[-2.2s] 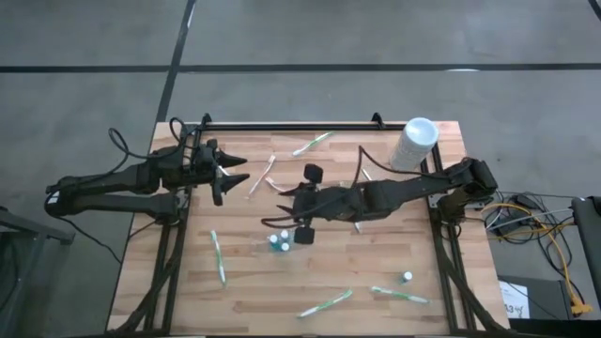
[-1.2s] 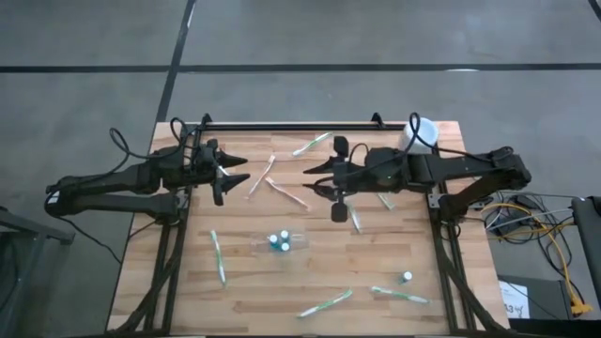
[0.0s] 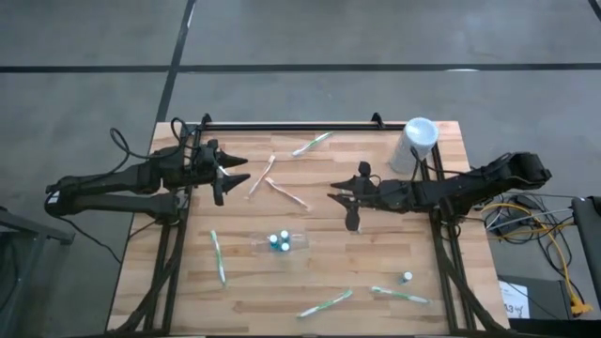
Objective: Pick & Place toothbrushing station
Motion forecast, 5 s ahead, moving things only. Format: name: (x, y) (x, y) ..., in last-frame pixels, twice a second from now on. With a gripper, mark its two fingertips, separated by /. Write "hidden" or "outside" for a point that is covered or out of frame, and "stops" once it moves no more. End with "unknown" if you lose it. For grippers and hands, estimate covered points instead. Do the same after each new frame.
robot's right gripper: (327, 194)/(330, 186) (335, 204)/(340, 191) (357, 218)/(360, 205) (372, 236)/(373, 225) (402, 265)/(400, 256) (414, 271)/(411, 261) (411, 281)/(408, 270) stops

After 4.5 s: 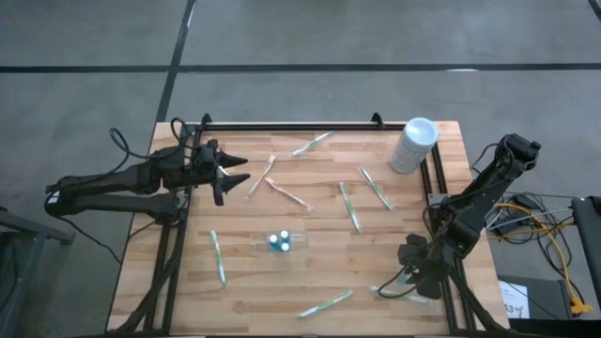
small blue bottle with white cap: (405, 278) (405, 278) (405, 278) (405, 279) (405, 280) (393, 269) (376, 254) (358, 239) (342, 235) (325, 232) (303, 232)
robot's right gripper: (407, 284)/(405, 276) (408, 284)/(406, 272) (408, 284)/(406, 274) (409, 284)/(407, 276) (408, 283)/(407, 277) (396, 271)/(395, 264) (382, 257)/(381, 250) (365, 241)/(365, 234) (346, 237)/(346, 231) (332, 233)/(331, 226) (304, 233)/(303, 226)

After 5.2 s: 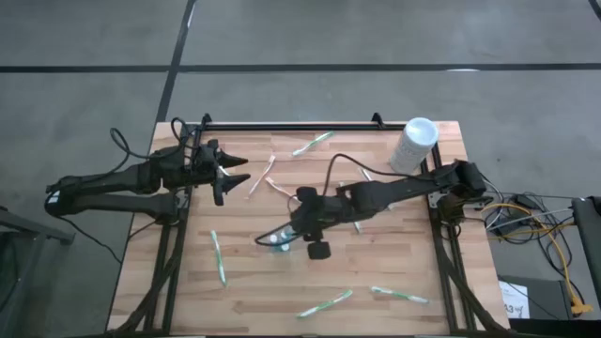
small blue bottle with white cap: (293, 233) (283, 241) (277, 247) (272, 251) (275, 248) stops
robot's right gripper: (292, 234)/(291, 227) (282, 241)/(280, 234) (280, 248)/(278, 241) (279, 250)/(278, 244) (283, 245)/(282, 239) (288, 243)/(286, 236) (286, 246)/(285, 240) (292, 245)/(291, 239) (293, 240)/(292, 234) stops

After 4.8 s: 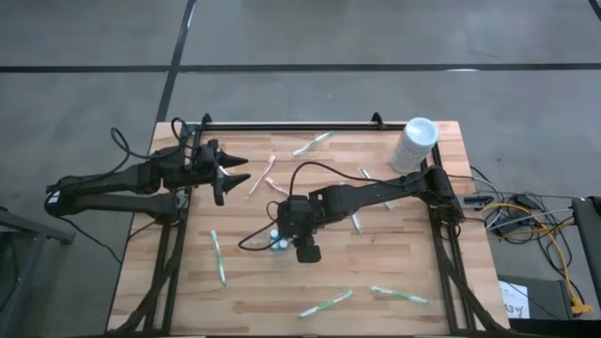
robot's right gripper: (291, 242)/(290, 233) (292, 227)/(292, 217) (296, 217)/(295, 208) (292, 217)/(292, 207) (316, 213)/(315, 203) (342, 207)/(343, 197) (350, 191)/(354, 182) (345, 181)/(352, 175) (337, 178)/(345, 174) (330, 188)/(338, 183) (336, 190)/(346, 184)

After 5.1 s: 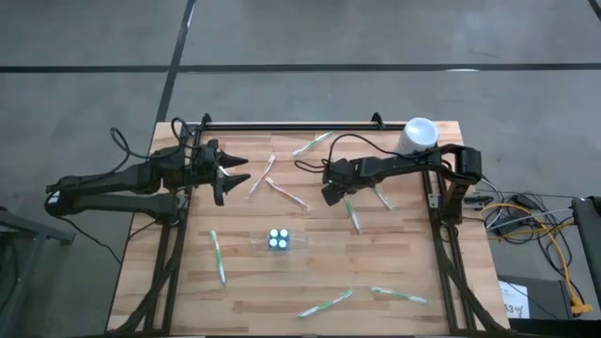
green and white toothbrush: (350, 207) (350, 207) (350, 207) (351, 206) (349, 198) (337, 187) (323, 192) (314, 207) (302, 216) (296, 224) (298, 227)
robot's right gripper: (337, 190)/(346, 184) (336, 188)/(344, 184) (339, 190)/(345, 187) (340, 189)/(342, 188) (331, 181)/(331, 181) (322, 163)/(322, 163) (310, 179)/(310, 178) (310, 195)/(310, 194) (289, 206)/(289, 205) (286, 216)/(286, 215) (290, 217)/(290, 216)

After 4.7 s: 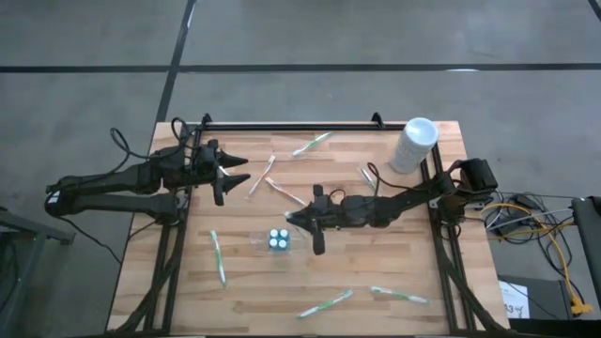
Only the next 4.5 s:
robot's right gripper: (287, 218)/(287, 216) (292, 218)/(292, 216) (293, 219)/(293, 216) (294, 220)/(295, 215) (294, 219)/(296, 212) (311, 203)/(313, 197) (337, 196)/(343, 188) (364, 197)/(371, 190) (381, 203)/(388, 197) (389, 206)/(397, 200)

